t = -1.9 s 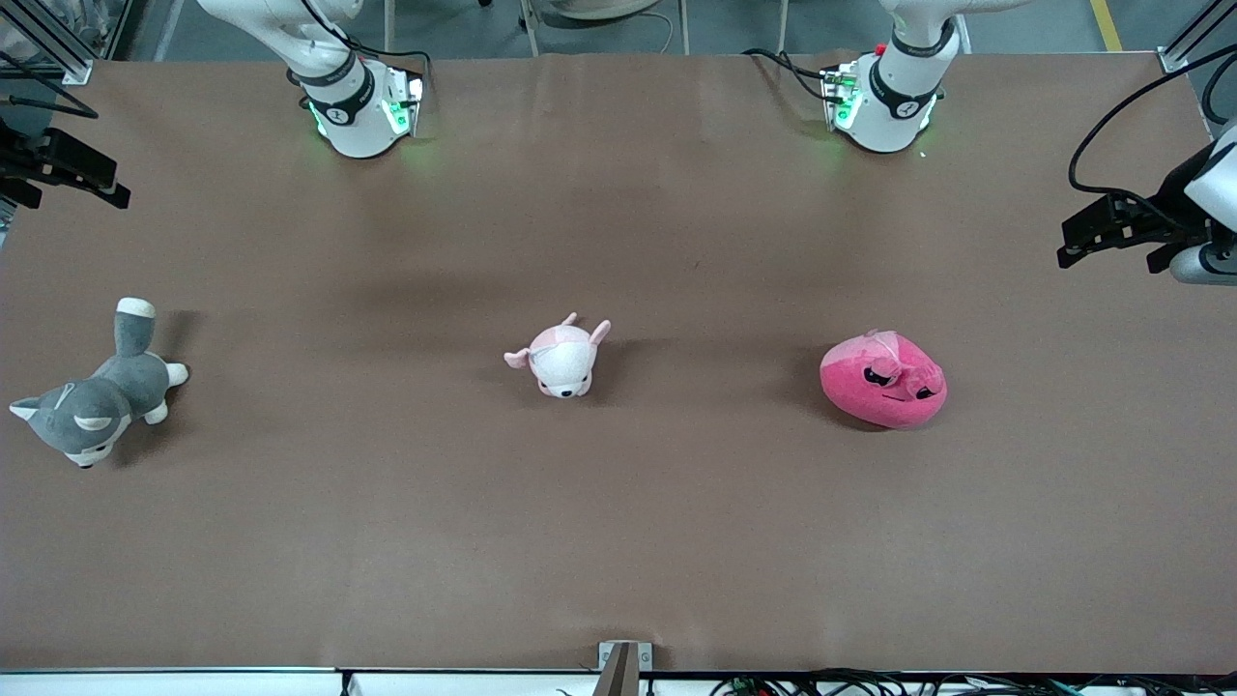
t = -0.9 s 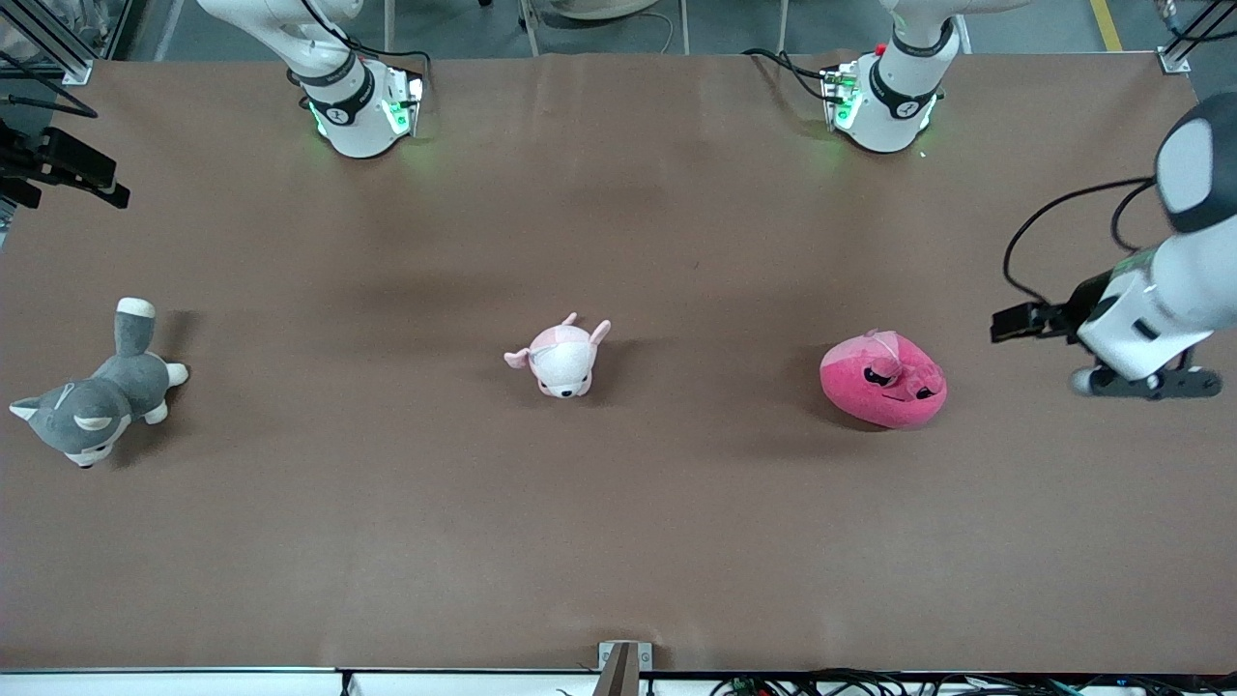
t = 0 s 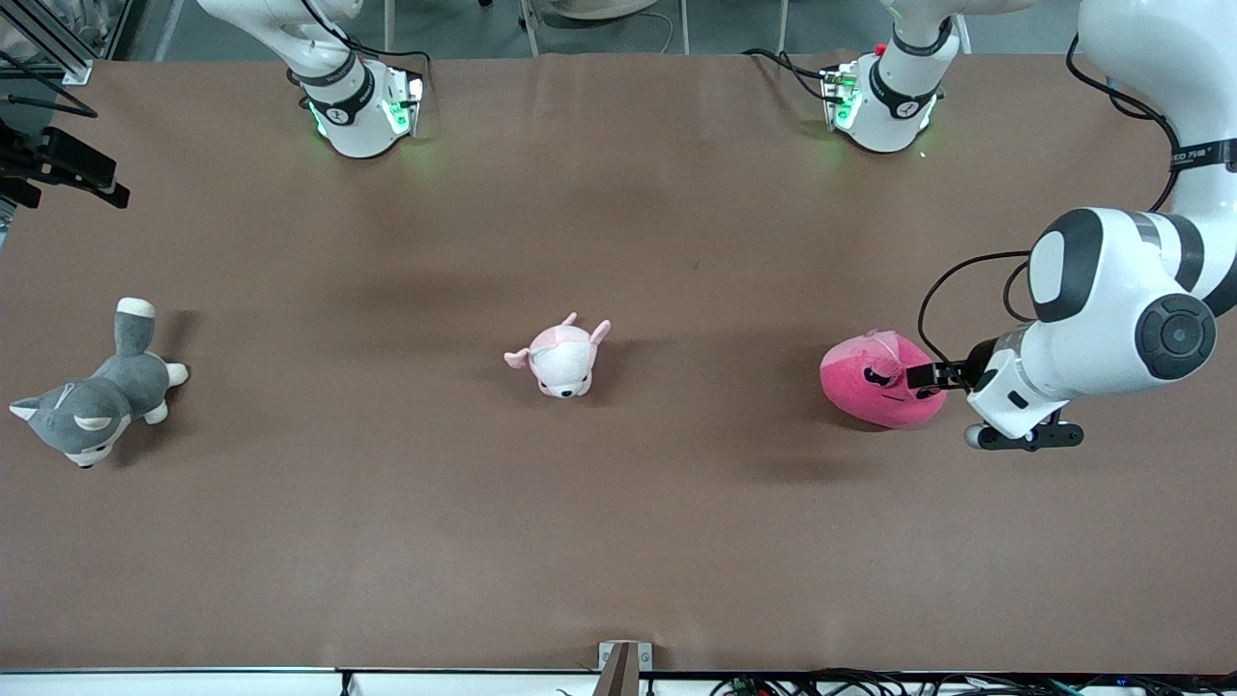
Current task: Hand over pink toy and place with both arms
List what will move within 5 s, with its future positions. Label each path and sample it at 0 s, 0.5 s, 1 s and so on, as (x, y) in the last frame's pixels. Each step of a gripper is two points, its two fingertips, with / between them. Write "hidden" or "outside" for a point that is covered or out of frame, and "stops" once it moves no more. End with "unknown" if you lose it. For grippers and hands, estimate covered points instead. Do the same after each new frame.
bright pink round plush toy: (883, 379) (883, 379) (885, 379) (889, 392) (834, 362) (703, 299) (575, 271) (542, 258) stops
robot's left gripper: (913, 382)/(972, 379) (913, 384)/(961, 380) (917, 385)/(939, 383) (922, 384)/(927, 383) (876, 351)/(882, 349) (728, 279)/(735, 277) (588, 242)/(594, 242) (547, 231)/(553, 230) stops
robot's right gripper: (40, 200)/(123, 200) (40, 200)/(123, 200) (40, 200)/(123, 200) (37, 200)/(119, 201) (70, 259)/(142, 265) (144, 258)/(197, 295) (292, 226)/(326, 285) (401, 195)/(424, 260) (443, 196)/(459, 261) (479, 196)/(492, 253) (486, 204)/(497, 249)

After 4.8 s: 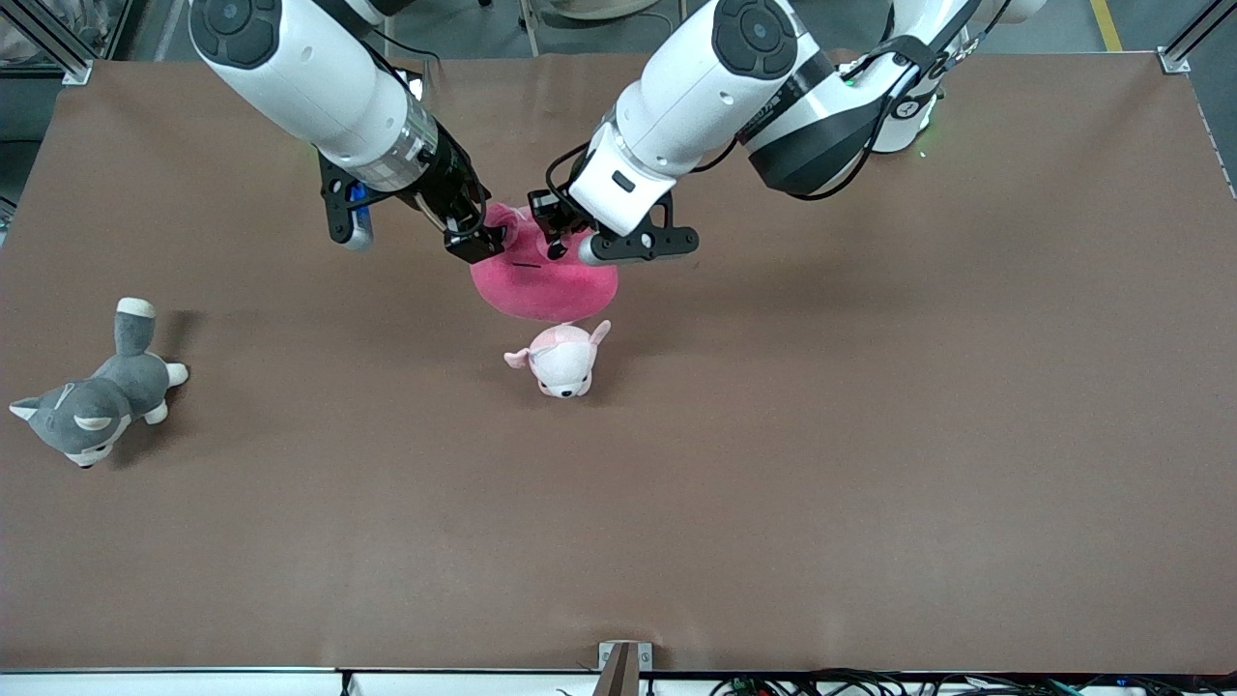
bright pink round plush toy: (543, 265) (545, 266) (524, 273) (429, 296) (348, 312) (331, 322) (336, 332) stops
robot's left gripper: (548, 236)/(555, 236) (549, 239)/(556, 238) (545, 240)/(561, 239) (549, 254)/(615, 252) (730, 298)/(805, 290) (905, 288)/(986, 282) (1005, 263)/(1089, 258) (1026, 247)/(1107, 244) (1054, 249)/(1136, 249) (1061, 250)/(1143, 250) (1069, 253)/(1150, 252)
robot's right gripper: (485, 200)/(497, 251) (494, 226)/(496, 236) (489, 235)/(490, 241) (395, 261)/(397, 266) (273, 291)/(276, 296) (303, 307)/(305, 311) (279, 319)/(295, 341) (189, 350)/(237, 371) (105, 349)/(172, 353) (79, 328)/(154, 329) (103, 315)/(176, 314)

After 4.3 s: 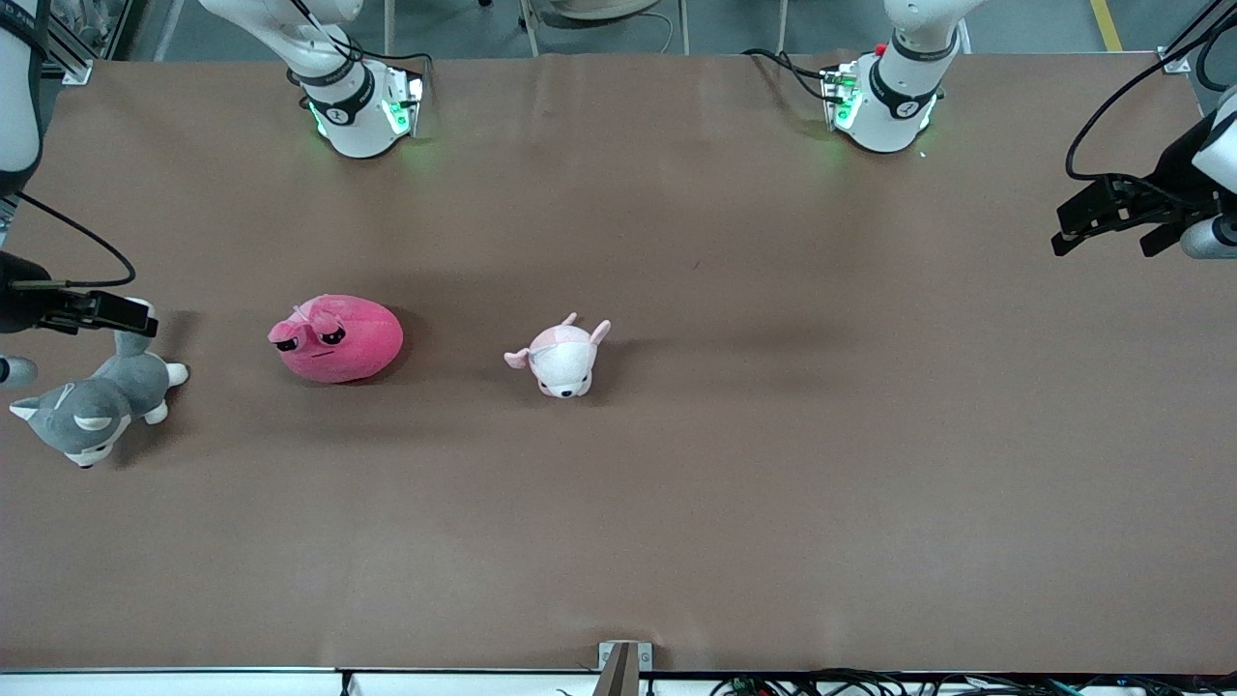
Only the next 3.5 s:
robot's left gripper: (1058, 250)/(1139, 250) (1067, 251)/(1148, 250) (1079, 252)/(1160, 250) stops
robot's right gripper: (77, 327)/(150, 329) (90, 330)/(164, 330) (91, 289)/(167, 288) (81, 247)/(158, 246) (77, 225)/(155, 223) (60, 205)/(141, 203) stops

